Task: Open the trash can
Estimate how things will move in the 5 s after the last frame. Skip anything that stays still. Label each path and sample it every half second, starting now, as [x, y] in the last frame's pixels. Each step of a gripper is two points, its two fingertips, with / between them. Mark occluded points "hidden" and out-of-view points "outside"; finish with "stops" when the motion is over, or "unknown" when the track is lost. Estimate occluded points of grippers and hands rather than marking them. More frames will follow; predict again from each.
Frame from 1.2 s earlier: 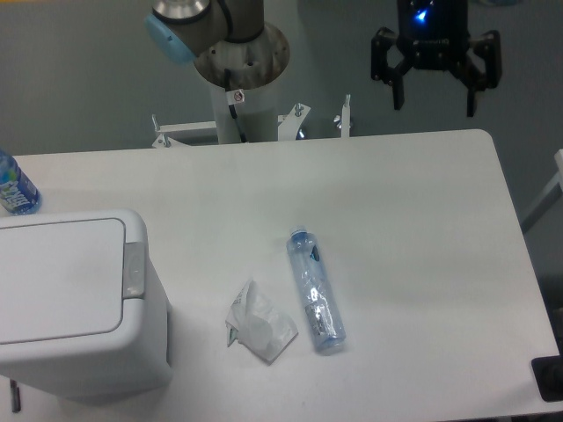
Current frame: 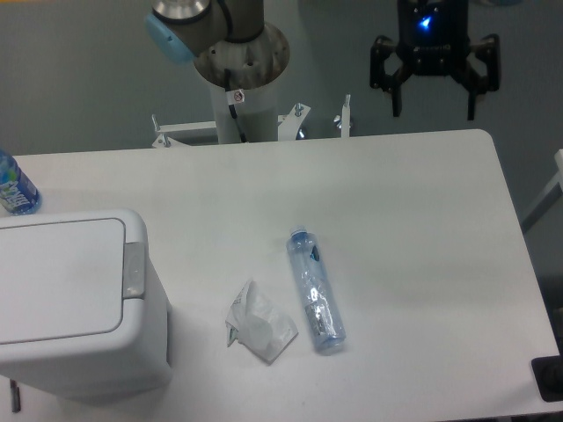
white trash can lid: [58, 280] [58, 280] [58, 280] [58, 280] [58, 280] [58, 280] [57, 278] [50, 270] hidden hidden hidden
gripper: [470, 114]/[402, 111] [455, 150]/[383, 163] [349, 218]/[283, 232] [277, 248]/[209, 257] [239, 264]/[171, 272] [226, 264]/[157, 271] [217, 266]/[149, 272] [212, 267]/[144, 273] [211, 267]/[143, 273] [258, 259]/[183, 270] [389, 210]/[316, 235]

